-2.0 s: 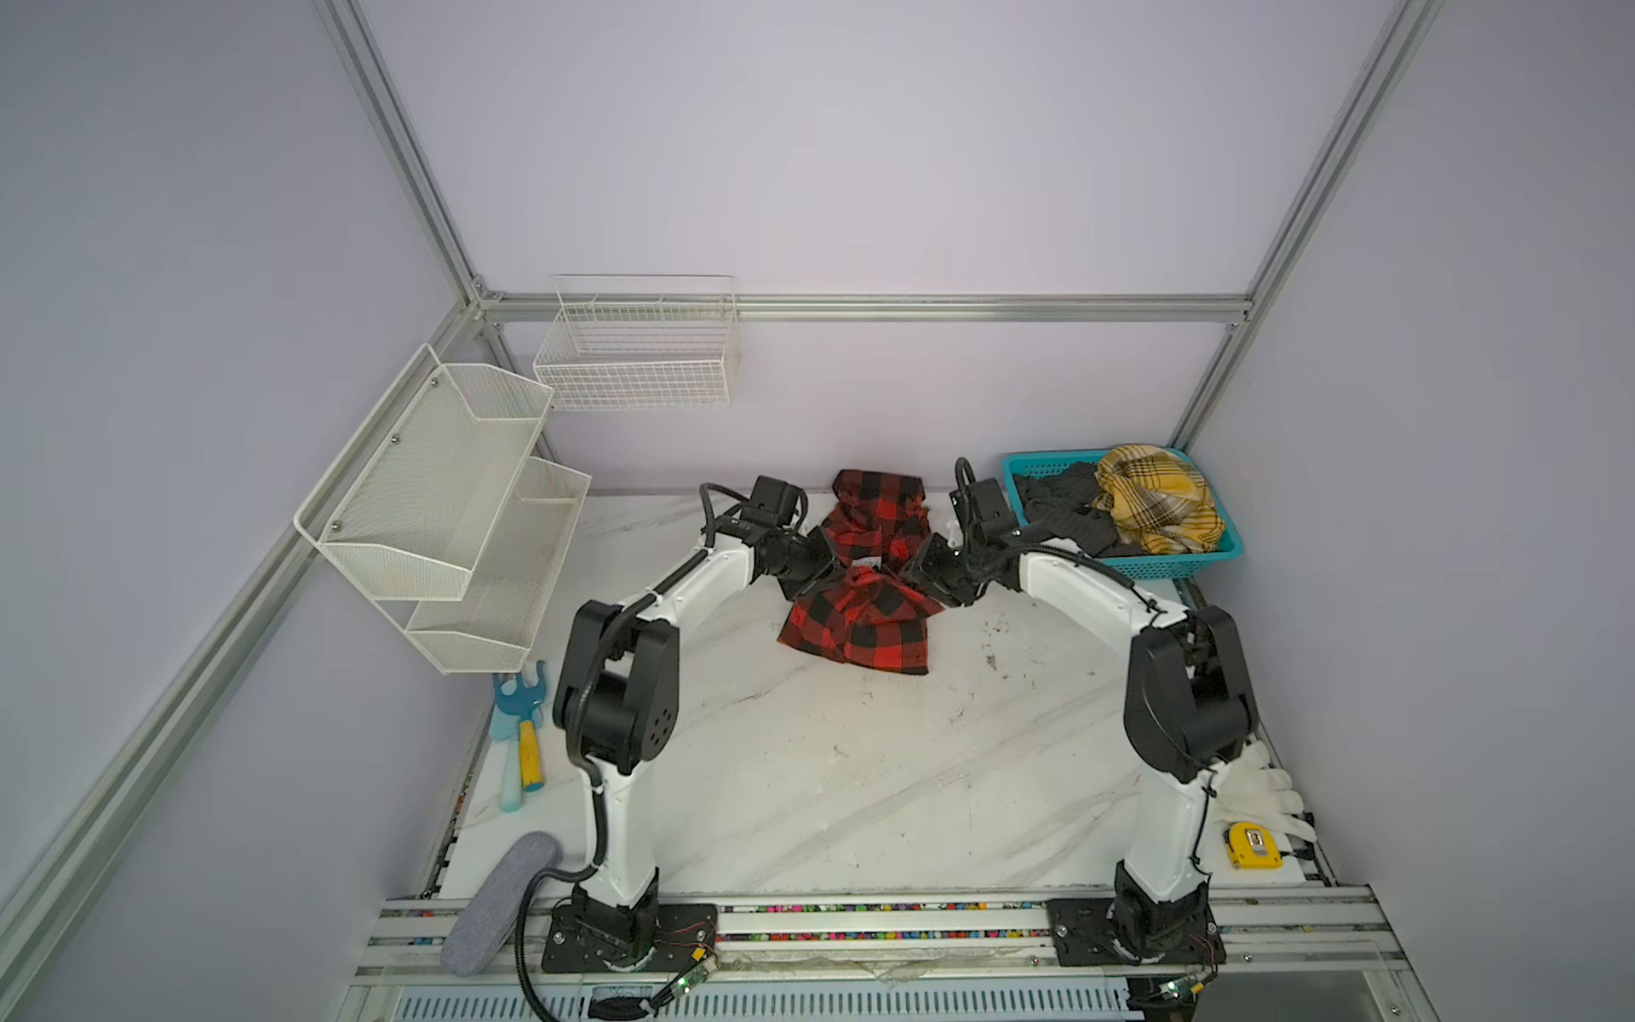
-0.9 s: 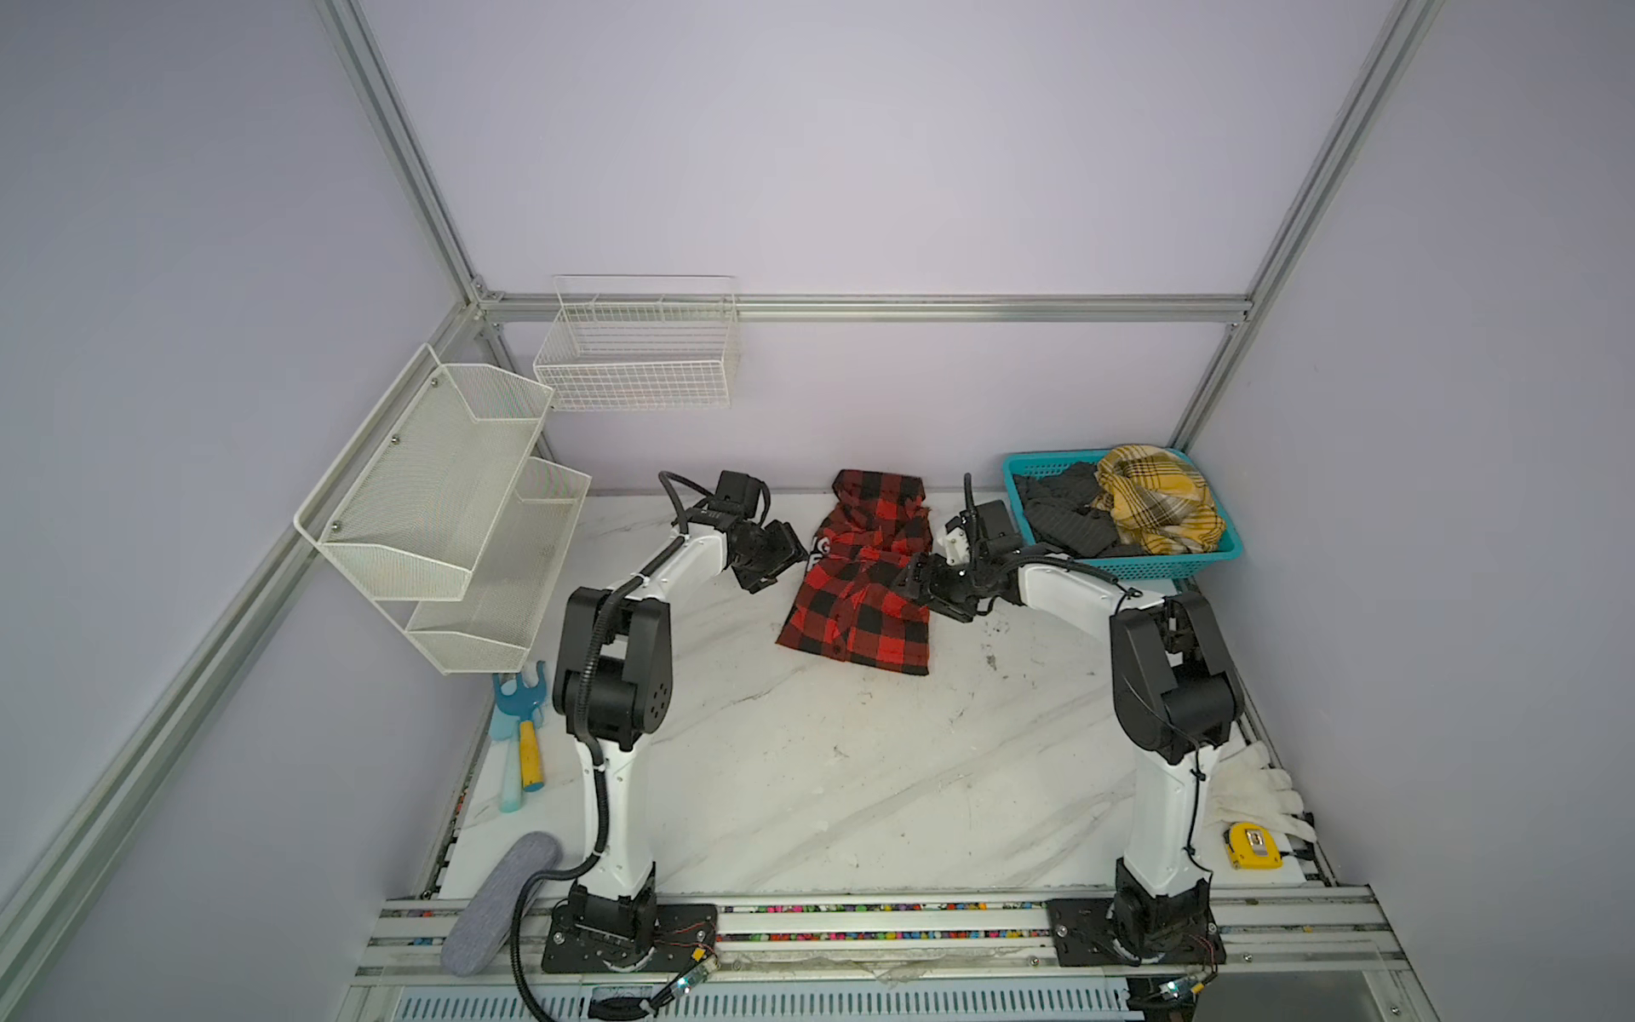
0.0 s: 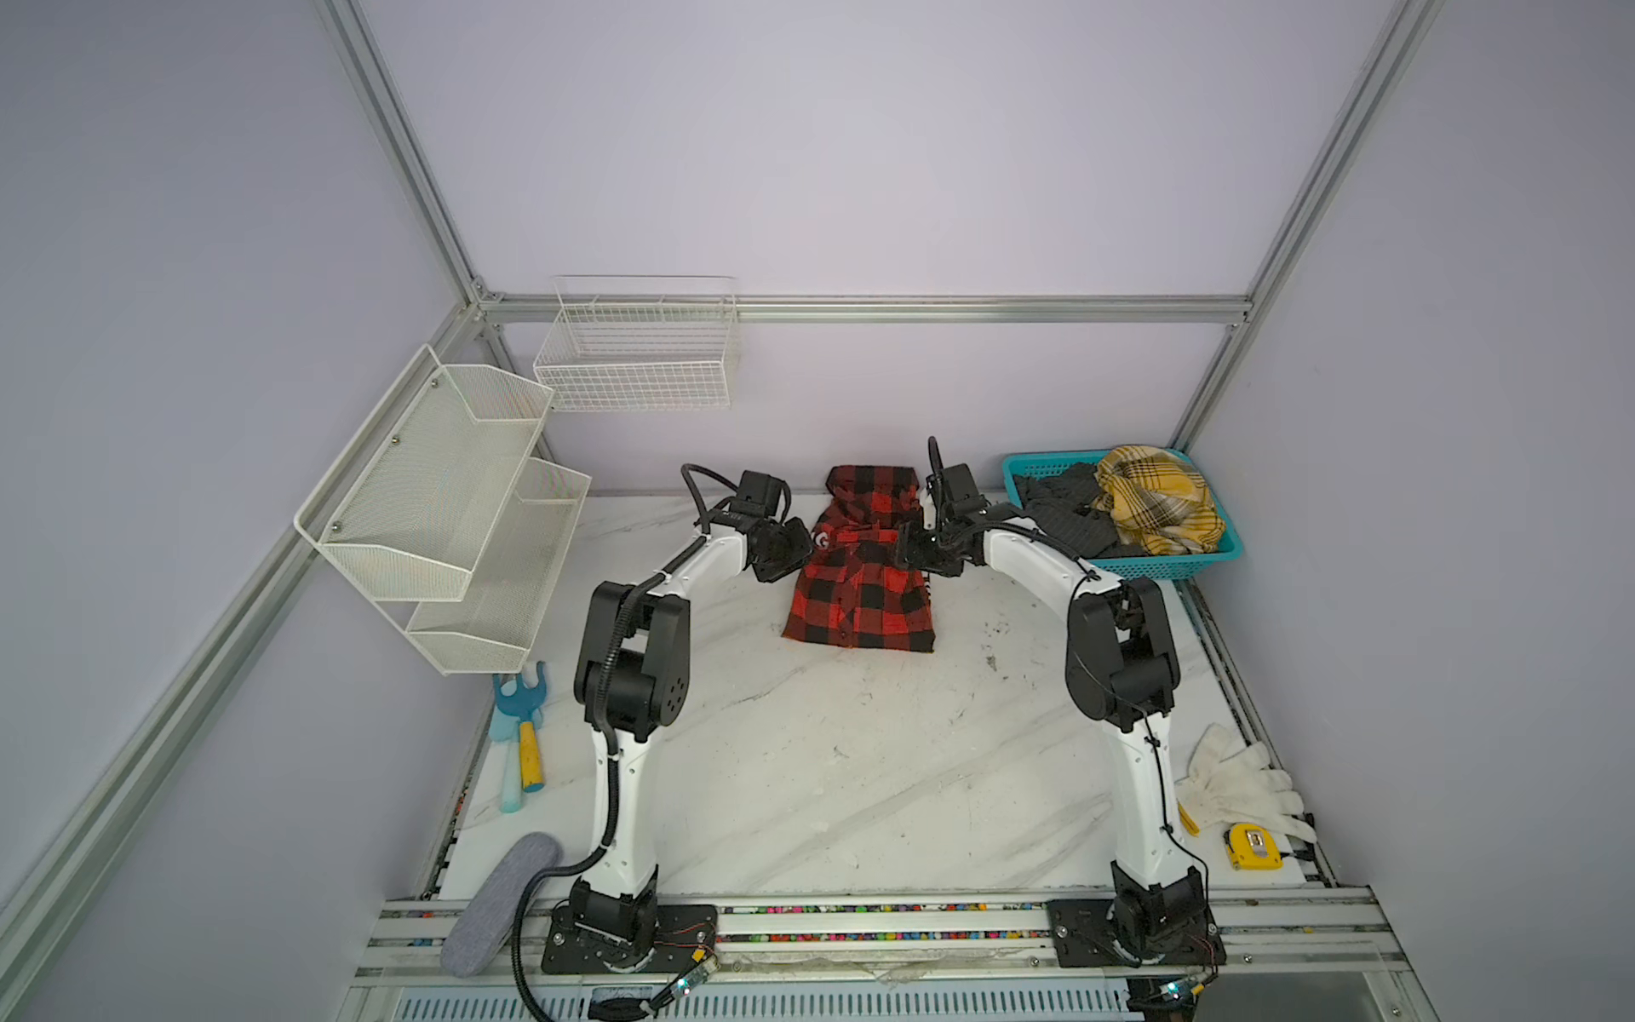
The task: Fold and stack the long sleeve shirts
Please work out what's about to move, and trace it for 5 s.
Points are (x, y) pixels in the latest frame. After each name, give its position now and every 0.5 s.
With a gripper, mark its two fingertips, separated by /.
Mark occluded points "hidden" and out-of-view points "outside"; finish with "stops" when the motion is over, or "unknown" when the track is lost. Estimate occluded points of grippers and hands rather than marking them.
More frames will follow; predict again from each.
red and black plaid shirt: (866, 565) (871, 567) (871, 567) (865, 590) (858, 625) (857, 617) (856, 613) (857, 611) (858, 606) (858, 608) (858, 632)
robot's left gripper: (808, 558)/(811, 556) (807, 538)/(830, 525) (859, 595)/(873, 588) (833, 637)/(845, 630) (814, 624)/(825, 618) (798, 640)/(811, 632) (837, 614)/(840, 612) (846, 622)/(855, 616) (813, 611)/(824, 604) (804, 669)/(809, 666) (766, 702)/(795, 685)
robot's right gripper: (891, 555)/(920, 562) (918, 544)/(963, 553) (918, 605)/(925, 607) (930, 670)/(936, 672) (907, 627)/(914, 629) (888, 614)/(900, 617) (880, 593)/(894, 596) (906, 648)/(921, 650) (904, 655)/(928, 658) (911, 682)/(929, 684) (908, 700)/(948, 705)

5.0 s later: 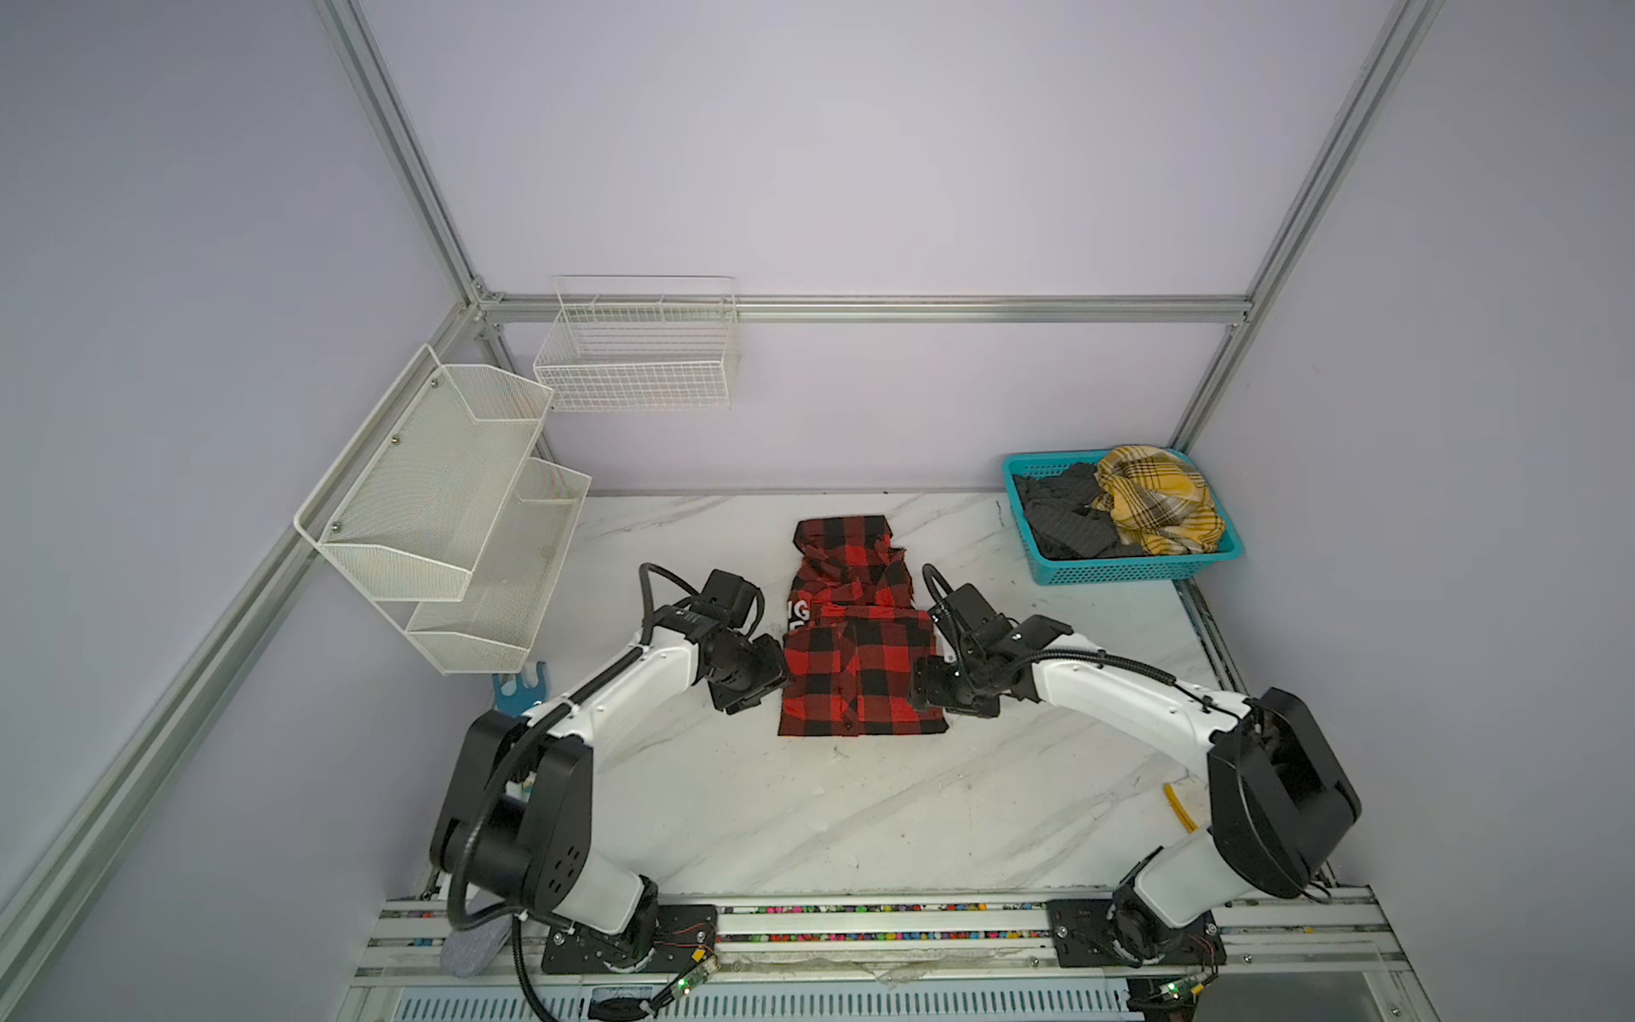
robot's left gripper: (762, 699)/(793, 681) (755, 746)/(787, 719) (769, 751)/(792, 725) (784, 740)/(797, 722) (783, 740)/(795, 720) (768, 727)/(785, 708) (779, 720)/(795, 704) (776, 728)/(794, 709) (785, 744)/(799, 727) stops
robot's right gripper: (908, 698)/(952, 703) (938, 703)/(973, 714) (937, 722)/(960, 732) stops

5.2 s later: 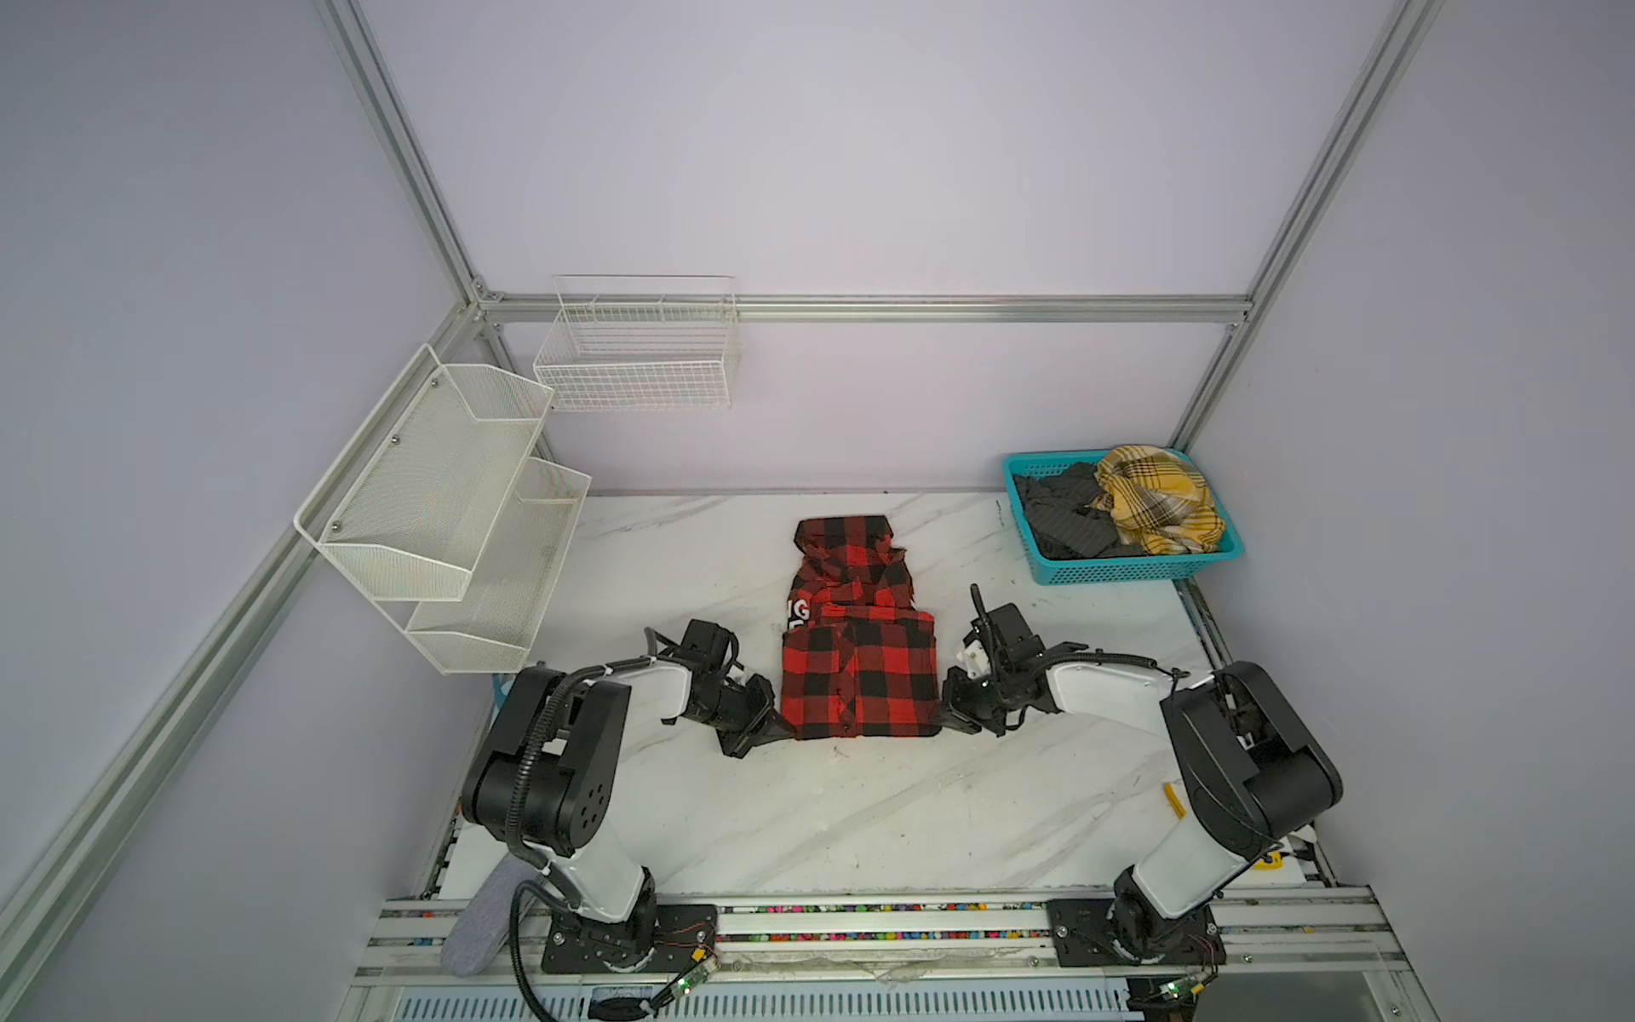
red and black plaid shirt: (858, 636) (853, 669) (856, 672) (856, 657) (861, 650) (867, 604) (870, 555) (869, 554) (866, 586) (859, 650) (856, 682)
robot's left gripper: (792, 735)/(792, 735) (781, 777)/(782, 777) (778, 765)/(778, 764) (779, 721)/(780, 721) (782, 769)/(782, 769) (799, 560)/(807, 553) (787, 523)/(819, 498) (827, 540)/(845, 527) (819, 581)/(839, 568) (795, 692)/(825, 674) (789, 637)/(806, 625)
robot's right gripper: (930, 720)/(932, 720) (936, 740)/(937, 740) (935, 703)/(937, 704) (933, 685)/(934, 686) (938, 732)/(940, 733) (926, 543)/(930, 546) (923, 517)/(956, 537) (893, 529)/(904, 533) (910, 583)/(920, 586) (918, 663)/(930, 666) (908, 631)/(919, 634)

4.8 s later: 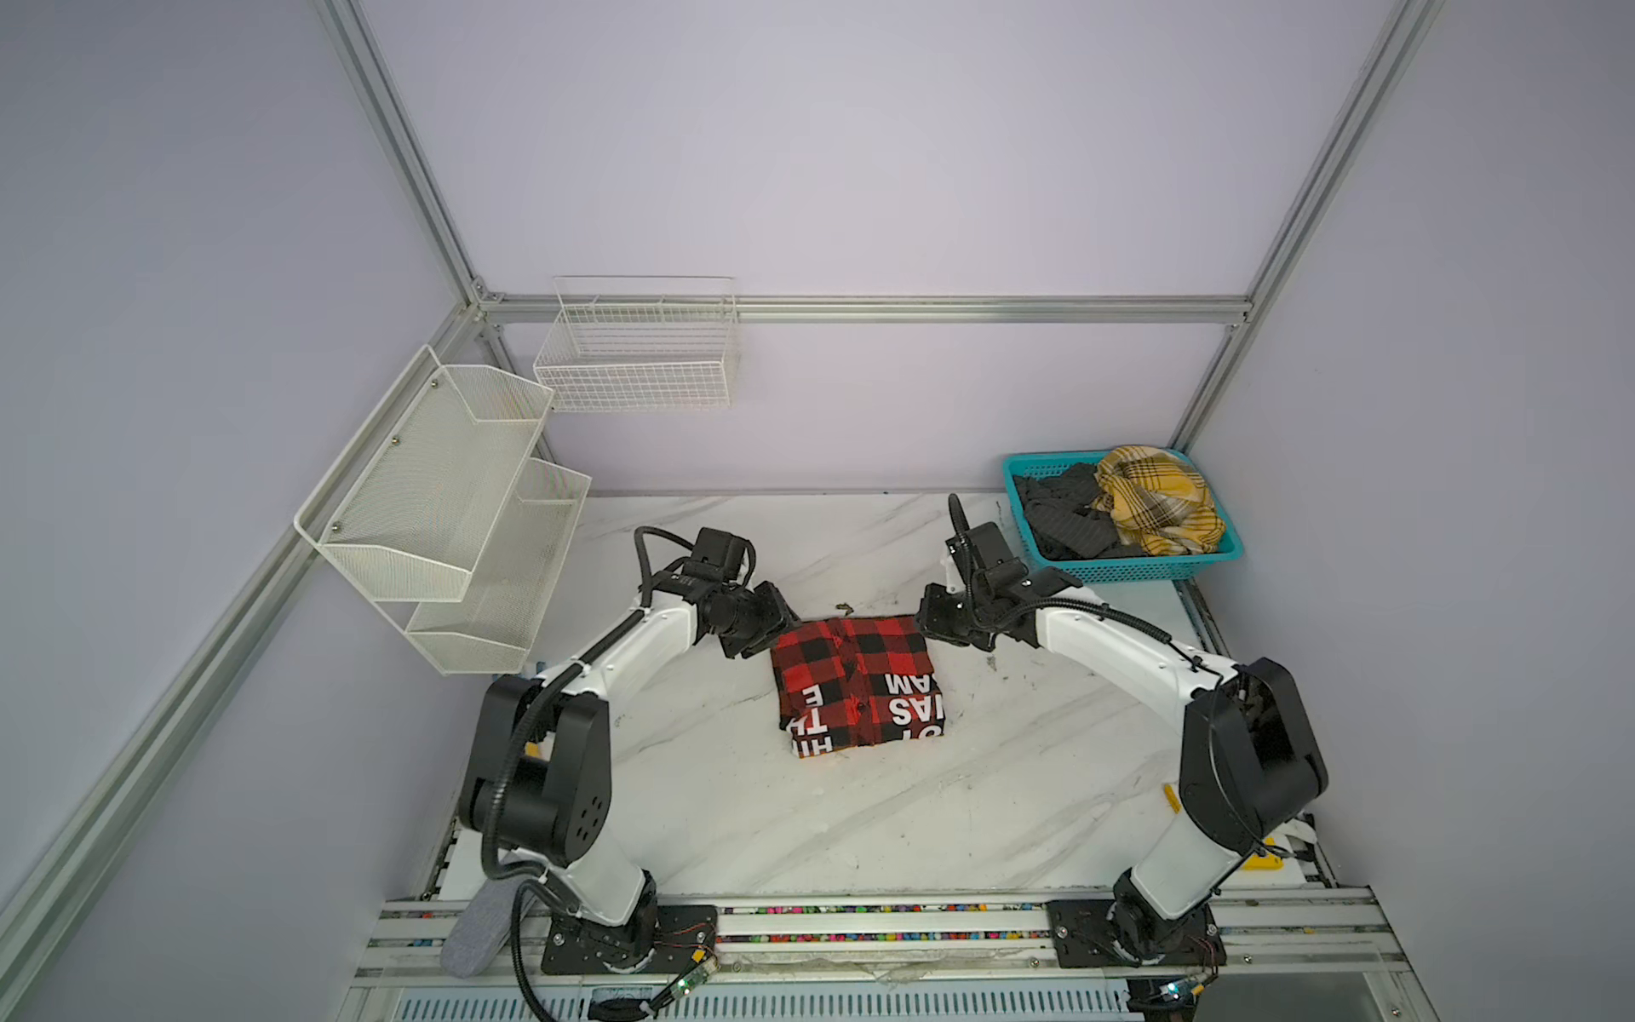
robot's left gripper: (781, 638)/(802, 623) (795, 651)/(810, 639) (801, 615)/(823, 600) (818, 715)/(829, 709) (805, 722)/(832, 709) (733, 661)/(767, 640) (787, 697)/(802, 687) (815, 690)/(826, 683) (813, 656)/(828, 648) (817, 721)/(823, 717) (812, 726)/(823, 721)
robot's right gripper: (913, 623)/(925, 626) (909, 649)/(918, 652) (922, 654)/(932, 656) (925, 720)/(933, 721) (924, 707)/(931, 708) (908, 671)/(918, 673) (878, 697)/(888, 698) (863, 702)/(870, 702) (836, 623)/(843, 624) (845, 641)/(851, 642) (855, 631)/(869, 632)

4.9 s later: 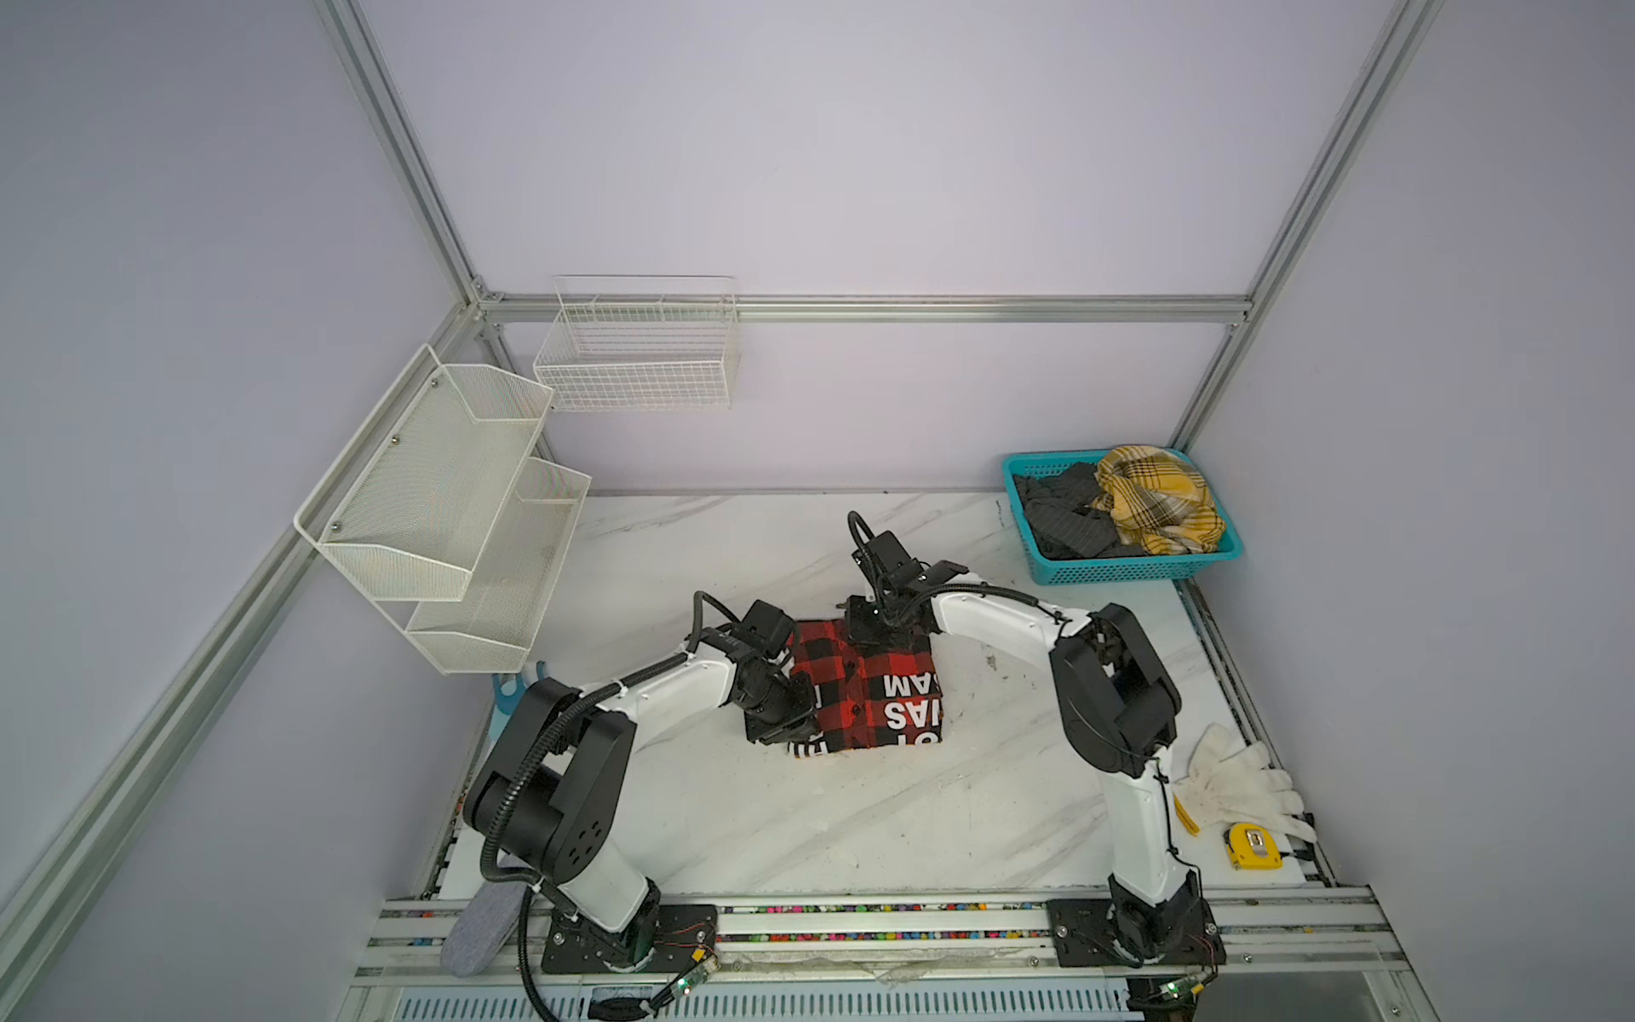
robot's left gripper: (811, 734)/(820, 730) (863, 674)/(874, 668) (865, 693)/(877, 687) (819, 638)/(829, 632) (811, 687)/(813, 686) (795, 686)/(818, 672) (728, 667)/(758, 645) (733, 715)/(769, 683) (740, 735)/(776, 699) (757, 728)/(786, 690) (786, 715)/(812, 680)
robot's right gripper: (849, 634)/(859, 635) (902, 668)/(918, 669) (918, 707)/(929, 708) (910, 673)/(920, 674) (918, 680)/(925, 681) (919, 683)/(927, 684) (921, 656)/(930, 658) (920, 689)/(932, 692) stops

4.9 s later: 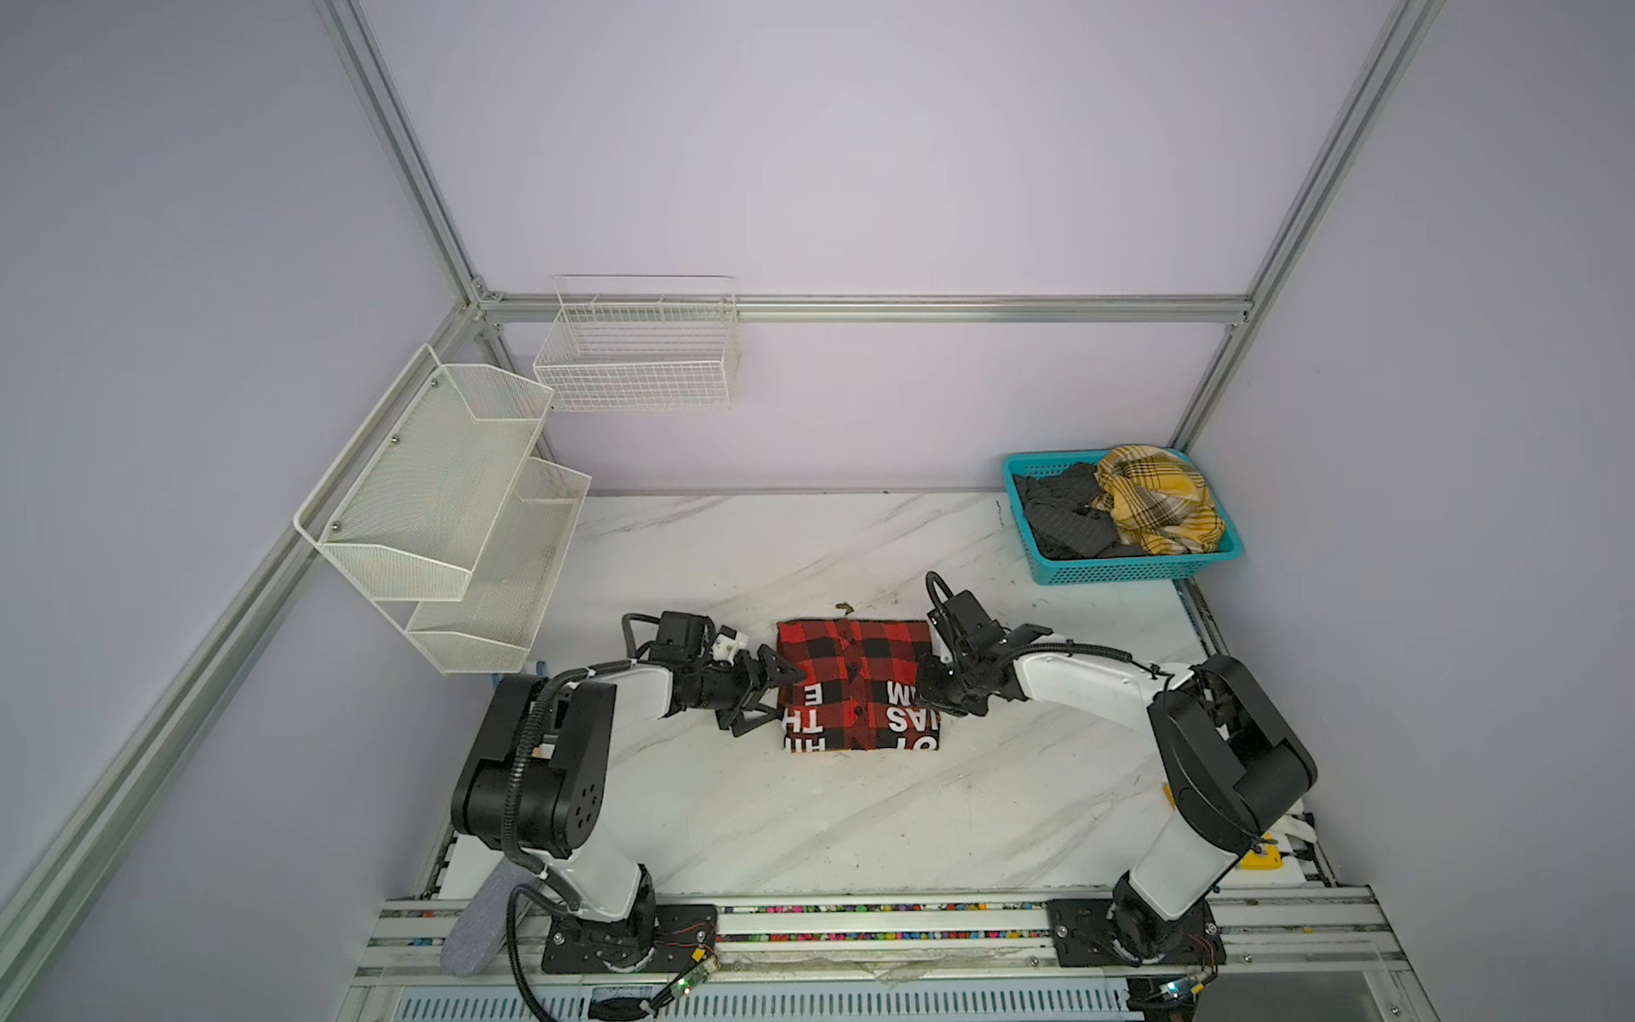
red and black plaid shirt: (858, 685) (858, 685) (862, 685) (831, 672) (787, 655) (781, 665) (775, 676) (776, 684) (774, 685) (779, 687) (815, 690)
robot's left gripper: (777, 718)/(803, 682) (821, 708)/(843, 678) (840, 700)/(847, 688) (840, 689)/(843, 685) (755, 646)/(759, 644) (649, 631)/(655, 632) (787, 667)/(824, 682) (774, 625)/(816, 621) (712, 691)/(724, 685) (767, 707)/(770, 706) (789, 711)/(798, 708)
robot's right gripper: (915, 699)/(927, 703) (914, 699)/(925, 702) (914, 699)/(924, 702) (915, 685)/(925, 688) (936, 653)/(946, 657) (954, 635)/(961, 638) (1003, 638)/(1015, 646) (925, 655)/(944, 660) (818, 675)/(834, 675) (803, 687)/(812, 687) (911, 686)/(923, 689)

